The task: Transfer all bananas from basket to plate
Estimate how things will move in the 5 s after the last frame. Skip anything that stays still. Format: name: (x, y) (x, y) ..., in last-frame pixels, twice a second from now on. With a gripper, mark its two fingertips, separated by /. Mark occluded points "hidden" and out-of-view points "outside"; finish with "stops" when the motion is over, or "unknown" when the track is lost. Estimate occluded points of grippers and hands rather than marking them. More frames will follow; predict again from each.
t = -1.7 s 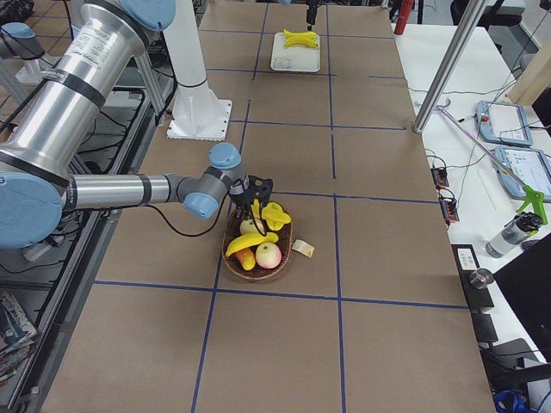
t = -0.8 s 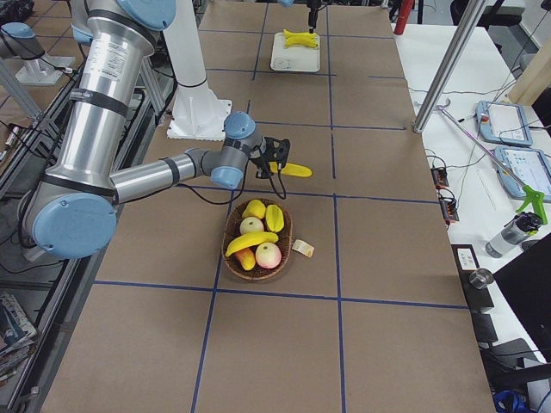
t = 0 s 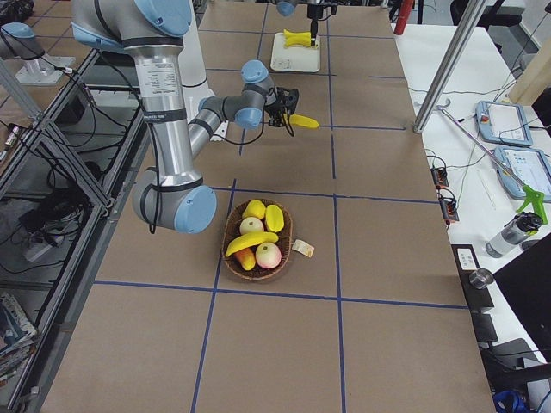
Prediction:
yellow banana: (300, 120) (300, 108) (299, 96) (296, 91) (294, 87) (293, 84) (293, 83) (294, 83) (295, 74) (297, 65) (299, 55)
robot's left gripper: (311, 46)/(311, 49) (305, 62)/(307, 64) (298, 70)/(302, 72) (293, 80)/(296, 81) (291, 85)/(293, 87) (291, 88)/(292, 89) (291, 88)/(292, 89) (292, 87)/(293, 87) (296, 83)/(298, 84) (300, 74)/(302, 76) (297, 58)/(298, 61)
robot's right gripper: (285, 118)/(282, 126) (284, 100)/(281, 108) (285, 93)/(283, 101) (280, 85)/(278, 93) (279, 81)/(277, 89) (278, 80)/(276, 88) (278, 79)/(276, 88) (280, 70)/(276, 90) (286, 89)/(280, 108) (286, 103)/(279, 121) (287, 109)/(280, 125)

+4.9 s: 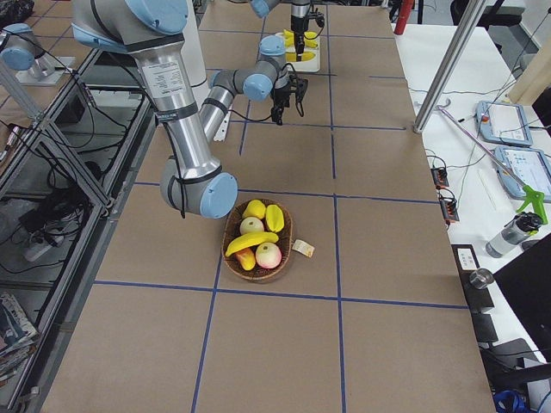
yellow banana: (299, 57) (300, 43) (302, 34) (303, 37) (304, 41) (303, 43) (303, 45) stops
robot's left gripper: (297, 60)/(298, 63) (297, 47)/(297, 52) (305, 32)/(305, 36) (306, 34)/(308, 37) (305, 42)/(307, 45) (305, 46)/(307, 49) (304, 43)/(308, 49) (299, 44)/(303, 48) stops
robot's right gripper: (287, 108)/(280, 125) (286, 114)/(280, 130) (282, 121)/(278, 136) (282, 121)/(277, 137) (282, 120)/(277, 136) (281, 119)/(277, 136) (282, 120)/(278, 136) (273, 138)/(270, 155) (261, 157)/(261, 175) (256, 192)/(256, 214) (248, 223)/(255, 244)

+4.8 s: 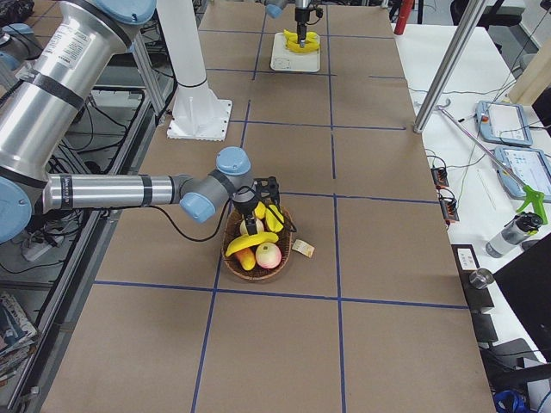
yellow banana: (251, 241) (251, 241) (251, 241) (252, 239) (260, 231) (268, 222) (283, 203) (297, 178) (298, 150) (299, 123) (295, 108)
robot's left gripper: (298, 46)/(300, 50) (298, 46)/(300, 49) (298, 46)/(300, 49) (298, 46)/(300, 50) (298, 46)/(301, 50) (300, 47)/(302, 50) (304, 50)/(305, 53) (300, 61)/(301, 61) (295, 75)/(298, 74) (295, 88)/(300, 87) (296, 97)/(303, 96)
robot's right gripper: (251, 210)/(255, 233) (244, 231)/(254, 252) (244, 235)/(253, 253) (244, 236)/(251, 250) (246, 237)/(251, 246) (255, 226)/(259, 236) (279, 199)/(282, 209) (291, 173)/(292, 183) (293, 145)/(293, 155) (290, 119)/(289, 128) (281, 100)/(280, 109)

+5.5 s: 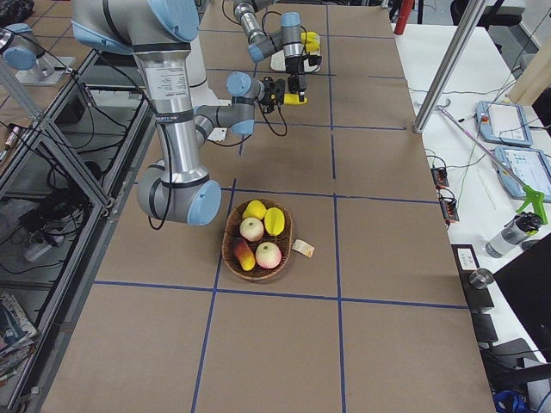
yellow banana: (289, 99) (290, 99) (291, 99) (291, 97) (291, 88) (290, 78) (288, 60) (289, 51) (294, 50) (298, 49) (300, 50)
robot's left gripper: (295, 103)/(302, 103) (294, 106)/(299, 106) (295, 107)/(298, 107) (296, 106)/(298, 106) (299, 102)/(301, 102) (293, 83)/(295, 86) (290, 67)/(292, 71) (302, 50)/(305, 54) (307, 48)/(311, 50) (309, 53)/(313, 54) (309, 53)/(313, 54)
robot's right gripper: (277, 95)/(277, 104) (277, 95)/(277, 104) (277, 95)/(277, 104) (277, 88)/(276, 109) (284, 99)/(281, 120) (292, 112)/(287, 132) (285, 129)/(282, 147) (277, 153)/(277, 170) (276, 159)/(277, 177) stops

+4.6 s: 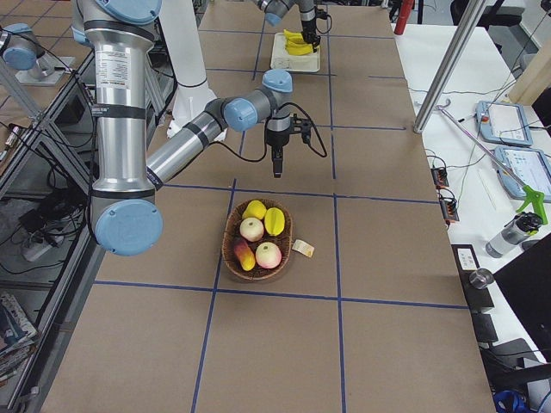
robot's left gripper: (309, 52)/(313, 54) (309, 53)/(313, 55) (310, 39)/(319, 42) (313, 26)/(317, 31) (314, 12)/(312, 19) outside/(305, 5) outside/(302, 0) outside outside stops
robot's right gripper: (276, 159)/(277, 177) (277, 158)/(277, 176) (277, 156)/(278, 175) (282, 162)/(283, 181) (283, 188)/(287, 209) (275, 229)/(282, 257) (258, 262)/(260, 293) (253, 277)/(252, 309) (256, 276)/(255, 308) (270, 266)/(271, 297) (272, 256)/(272, 286)

